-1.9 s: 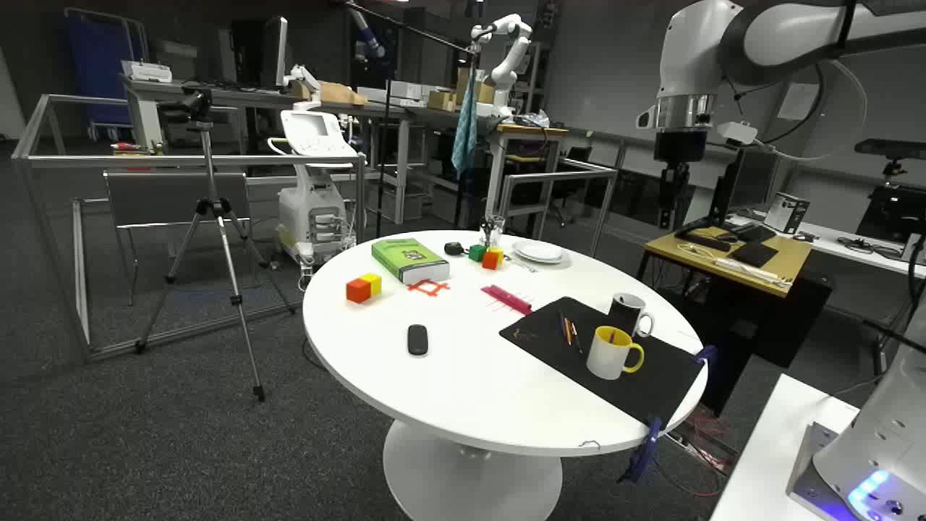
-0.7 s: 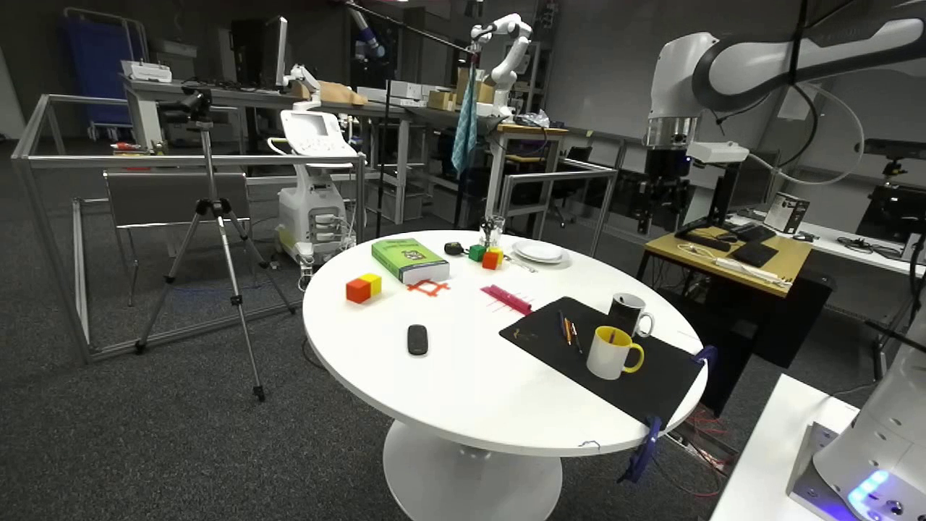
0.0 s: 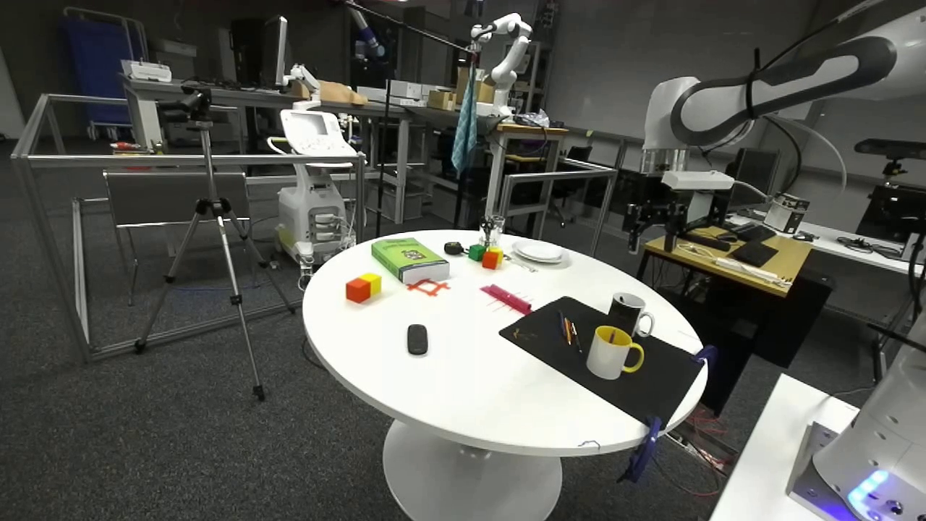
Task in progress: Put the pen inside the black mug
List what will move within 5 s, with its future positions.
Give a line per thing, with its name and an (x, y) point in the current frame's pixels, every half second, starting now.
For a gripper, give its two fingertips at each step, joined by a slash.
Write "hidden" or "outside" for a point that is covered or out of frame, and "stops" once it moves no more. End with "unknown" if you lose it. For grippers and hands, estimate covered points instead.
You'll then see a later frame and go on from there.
gripper: (666, 252)/(634, 254) (662, 259)/(629, 258) (656, 262)/(623, 259) (651, 269)/(618, 268) (637, 286)/(605, 284) (633, 295)/(601, 291) (633, 298)/(600, 294) (627, 315)/(595, 312) (617, 328)/(585, 325) (608, 333)/(577, 331) (604, 338)/(573, 336)

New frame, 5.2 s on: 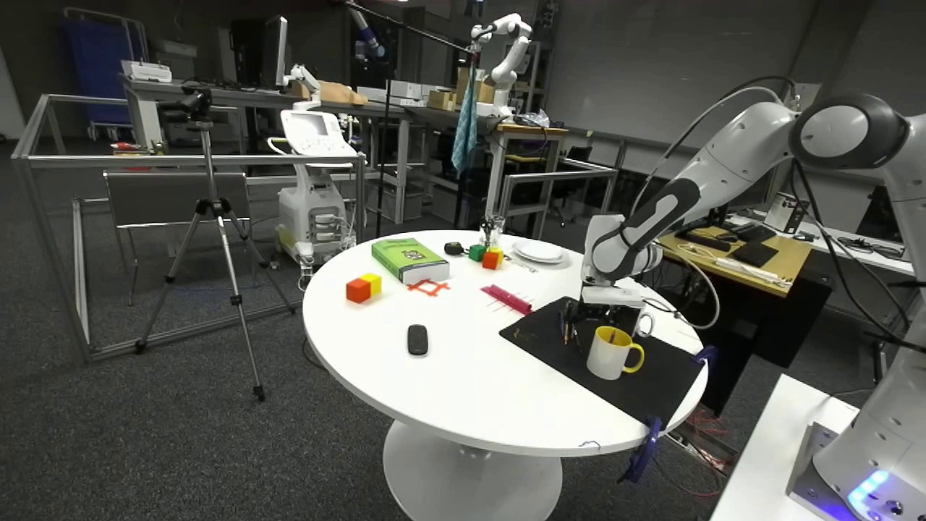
gripper: (603, 338)/(572, 337) (602, 339)/(571, 337) (603, 333)/(572, 333) (597, 330)/(567, 328) (593, 330)/(563, 328) (590, 332)/(560, 330) (582, 334)/(565, 333) (575, 334)/(575, 334) (577, 328)/(577, 328) (577, 319)/(576, 319) (585, 326)/(566, 326)

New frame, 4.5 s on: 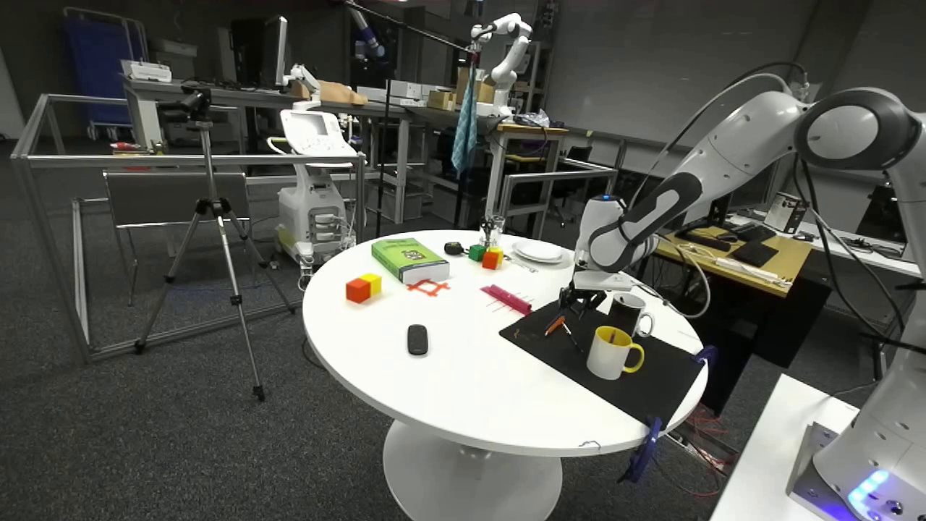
dark pen: (572, 337) (572, 337) (572, 337) (572, 337) (572, 337) (572, 338) (578, 340) (584, 340) (584, 340) (584, 335) (586, 323)
gripper: (577, 319)/(577, 319) (584, 326)/(567, 325) (592, 326)/(561, 326) (593, 328)/(563, 329) (594, 330)/(564, 331) (596, 335)/(566, 336) (587, 338)/(572, 338) (582, 337)/(578, 337) (582, 336)/(579, 337) (582, 335)/(579, 335) (582, 323)/(579, 323)

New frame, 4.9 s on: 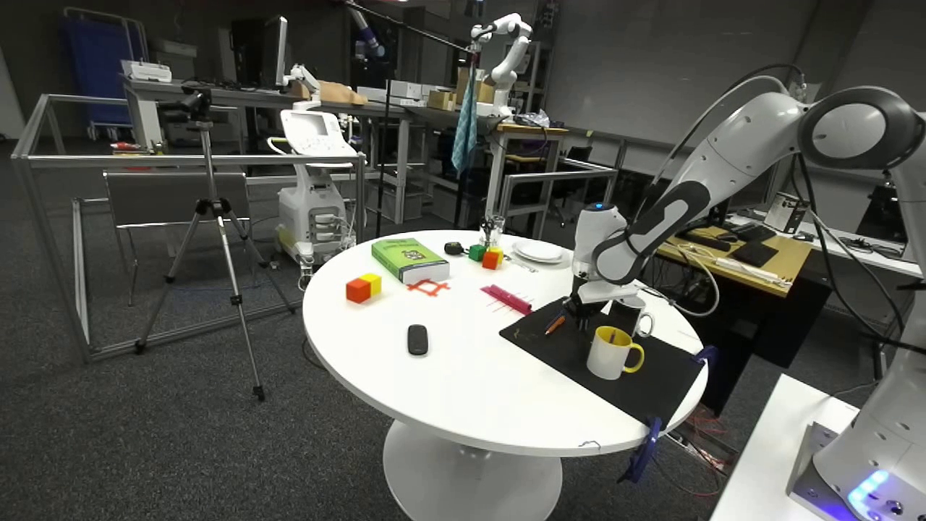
dark pen: (583, 329) (594, 308) (606, 288) (616, 273) (619, 279) (623, 285) (626, 291) (628, 298) (627, 304) (627, 311) (624, 311)
gripper: (582, 328)/(579, 328) (584, 305)/(581, 306) (597, 274)/(594, 274) (615, 253)/(612, 253) (612, 257)/(609, 258) (615, 271)/(612, 271) (622, 276)/(619, 277) (627, 279)/(624, 280) (627, 284)/(624, 285) (622, 291)/(619, 292) (631, 291)/(613, 294)

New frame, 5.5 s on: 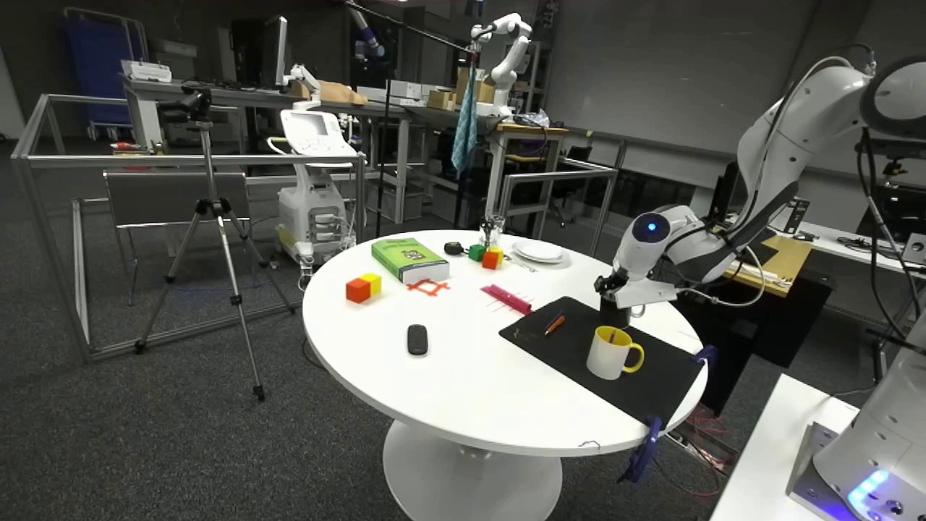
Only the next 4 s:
gripper: (632, 289)/(602, 294) (626, 290)/(596, 295) (621, 288)/(591, 290) (617, 291)/(587, 291) (612, 301)/(583, 300) (632, 293)/(603, 296) (644, 279)/(619, 287) (646, 262)/(627, 277) (647, 255)/(630, 272)

